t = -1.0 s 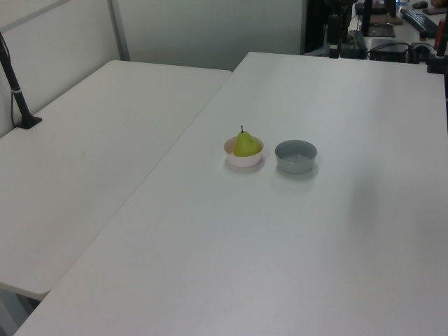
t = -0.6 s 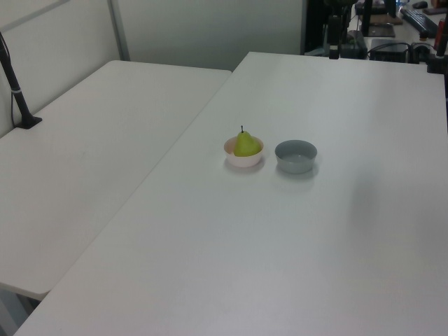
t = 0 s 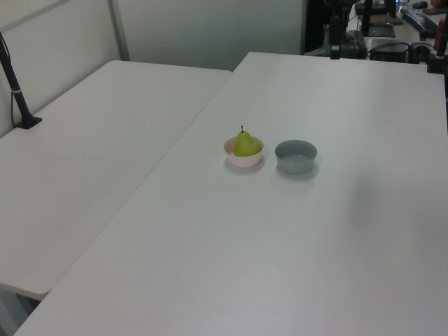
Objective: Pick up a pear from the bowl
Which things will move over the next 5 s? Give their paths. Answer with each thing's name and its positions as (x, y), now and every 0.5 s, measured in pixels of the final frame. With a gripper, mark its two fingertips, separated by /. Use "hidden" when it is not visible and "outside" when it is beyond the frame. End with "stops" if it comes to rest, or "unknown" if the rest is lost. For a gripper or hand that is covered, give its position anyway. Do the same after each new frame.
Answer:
green pear: (246, 146) (246, 146) (246, 146) (246, 146) (246, 146) (246, 146) (246, 146) (245, 145) (240, 133) (243, 110) (250, 102)
gripper: (340, 44)/(335, 58) (324, 49)/(320, 64) (294, 71)/(289, 86) (268, 103)/(261, 118) (256, 125)/(249, 142) (251, 137)/(244, 153) (251, 139)/(245, 155) (251, 142)/(245, 156) (247, 134)/(241, 148) (246, 104)/(238, 117) (263, 89)/(254, 100)

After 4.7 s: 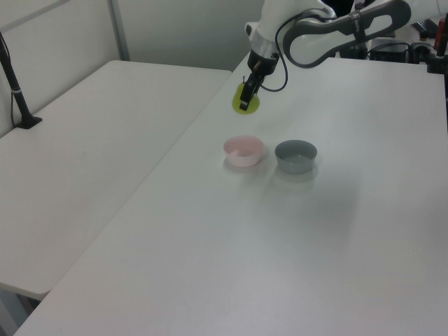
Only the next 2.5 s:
green pear: (246, 99) (254, 104) (260, 109) (260, 116) stops
gripper: (252, 96)/(244, 108) (267, 93)/(256, 104) (267, 108)/(257, 119) (267, 107)/(256, 120) (264, 94)/(252, 108) (277, 77)/(266, 92)

